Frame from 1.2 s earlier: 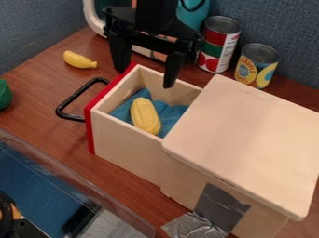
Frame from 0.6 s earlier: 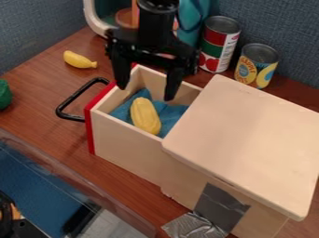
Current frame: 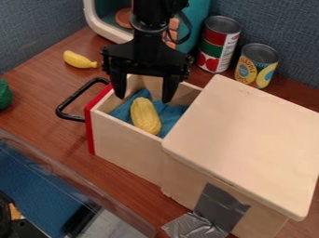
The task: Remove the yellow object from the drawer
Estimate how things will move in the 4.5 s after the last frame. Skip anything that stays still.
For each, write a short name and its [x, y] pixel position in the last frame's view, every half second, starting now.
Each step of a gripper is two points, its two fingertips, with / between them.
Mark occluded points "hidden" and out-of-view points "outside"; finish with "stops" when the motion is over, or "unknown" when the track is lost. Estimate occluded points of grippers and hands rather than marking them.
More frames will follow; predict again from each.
yellow toy corn cob: [146, 116] [146, 116] [143, 115] [136, 89] [123, 59] [103, 46] [104, 44] [130, 59] [132, 70] [134, 70]
black robot gripper: [120, 98]/[166, 103] [118, 113]/[163, 115] [120, 123]/[159, 123] [118, 97]/[153, 97] [107, 66]/[140, 66] [89, 53]/[119, 53] [91, 50]/[118, 50] [117, 63]/[143, 63] [117, 70]/[146, 71] [115, 61]/[149, 62]

